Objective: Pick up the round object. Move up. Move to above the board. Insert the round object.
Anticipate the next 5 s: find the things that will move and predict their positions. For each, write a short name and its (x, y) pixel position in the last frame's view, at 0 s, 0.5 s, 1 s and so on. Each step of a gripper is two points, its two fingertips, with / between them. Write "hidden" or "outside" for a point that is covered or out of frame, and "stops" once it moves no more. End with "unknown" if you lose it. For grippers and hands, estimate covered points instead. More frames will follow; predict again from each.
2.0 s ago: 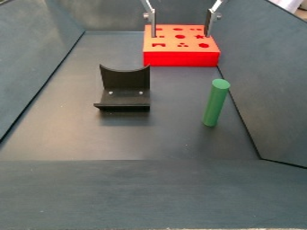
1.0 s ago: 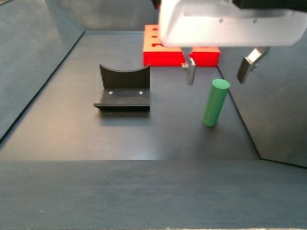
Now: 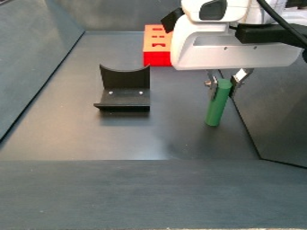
green cylinder: (218, 103) (219, 102) (219, 101) (224, 86) (228, 70) (238, 42) (249, 10) hidden hidden hidden hidden
gripper: (211, 96)/(229, 96) (212, 96)/(229, 95) (212, 94)/(230, 94) (213, 85)/(231, 84) (220, 61)/(241, 60) (230, 31)/(253, 31) outside outside outside outside outside

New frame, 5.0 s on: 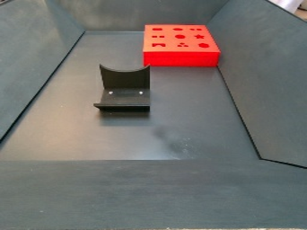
green cylinder: hidden hidden hidden hidden (169, 5) (170, 6) (173, 10) (176, 13) (178, 18) (179, 19) (179, 21)
gripper: outside outside outside outside outside outside (168, 1)/(180, 1) (170, 4)/(182, 5) (172, 10)/(183, 10) (173, 11)/(185, 11) (174, 13)/(186, 13)

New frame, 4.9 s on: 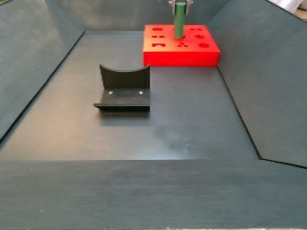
green cylinder: (179, 21) (180, 20) (180, 20) (181, 22) (182, 25) (182, 27) (183, 29) (183, 30) (183, 31) (182, 32) (181, 36)
gripper: (174, 13)/(185, 13) (174, 13)/(186, 13) (174, 13)/(186, 13) (175, 13)/(187, 13) (177, 17)/(188, 17) (177, 19)/(188, 19) (178, 21)/(189, 23) (178, 23)/(189, 24) (178, 22)/(189, 23) (177, 24)/(188, 24) (176, 29)/(187, 29)

